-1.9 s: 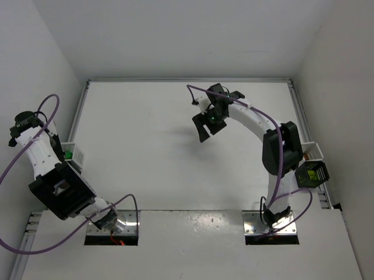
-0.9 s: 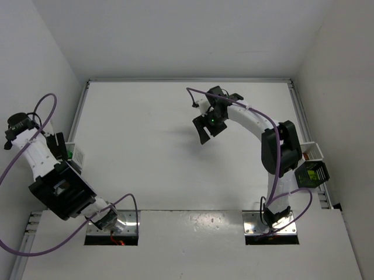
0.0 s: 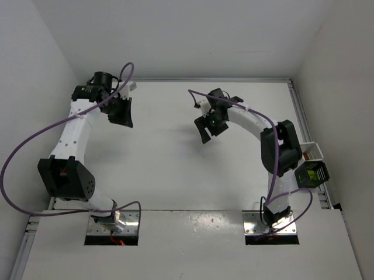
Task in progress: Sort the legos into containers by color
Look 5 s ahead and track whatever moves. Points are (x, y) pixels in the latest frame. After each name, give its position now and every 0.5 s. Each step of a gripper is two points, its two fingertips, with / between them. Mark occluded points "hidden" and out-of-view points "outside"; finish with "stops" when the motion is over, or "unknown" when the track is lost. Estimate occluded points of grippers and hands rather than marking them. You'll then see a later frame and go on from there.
robot's left gripper: (132, 126)/(132, 126) (127, 131)/(140, 132) (125, 130)/(142, 131) (125, 130)/(143, 131) (127, 131)/(146, 135) (164, 134)/(179, 147) (179, 124)/(194, 136) (184, 123)/(198, 135) (184, 124)/(199, 136) (184, 127)/(197, 137) (194, 128)/(204, 138)
robot's right gripper: (204, 142)/(215, 135) (202, 141)/(214, 135) (200, 138)/(210, 134) (204, 136)/(208, 134) (216, 139)/(218, 138) (268, 141)/(271, 140) (304, 163)/(308, 162) (319, 173)/(322, 173) (316, 171)/(325, 171) (306, 162)/(318, 163) (291, 154)/(301, 155)

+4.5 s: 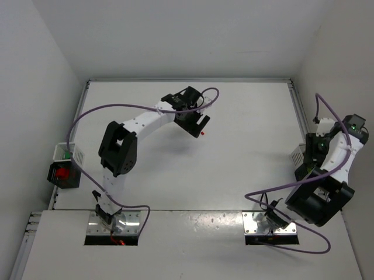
small red lego: (202, 133) hidden hidden hidden hidden hidden hidden hidden (154, 112) (112, 114) (61, 148)
robot's left gripper: (185, 127)/(198, 136) (194, 128)/(205, 138) (197, 131)/(206, 141) (203, 132)/(209, 139) (203, 131)/(207, 136) (202, 130)/(206, 135) (201, 130)/(204, 134) (200, 131)/(202, 133) (179, 126)/(181, 128) (104, 109)/(107, 109) (58, 148)/(62, 148)
robot's right gripper: (304, 161)/(316, 161) (291, 154)/(301, 154) (288, 153)/(299, 153) (288, 153)/(299, 153) (288, 153)/(298, 153) (288, 153)/(298, 153) (287, 153)/(297, 154) (287, 154)/(296, 154) (271, 148)/(278, 148) (236, 141)/(244, 138) (227, 143)/(236, 139)

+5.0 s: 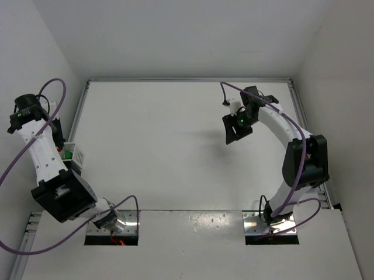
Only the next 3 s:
robot's left gripper: (58, 148)/(62, 148) (60, 168)/(63, 167) (59, 166)/(62, 166) (56, 167)/(60, 166) (47, 162)/(65, 158) (117, 114)/(137, 121) (157, 126)/(173, 137)
robot's right gripper: (227, 143)/(236, 139) (227, 143)/(235, 140) (227, 143)/(235, 140) (227, 143)/(236, 140) (226, 144)/(238, 139) (232, 140)/(250, 133) (237, 146)/(255, 140)

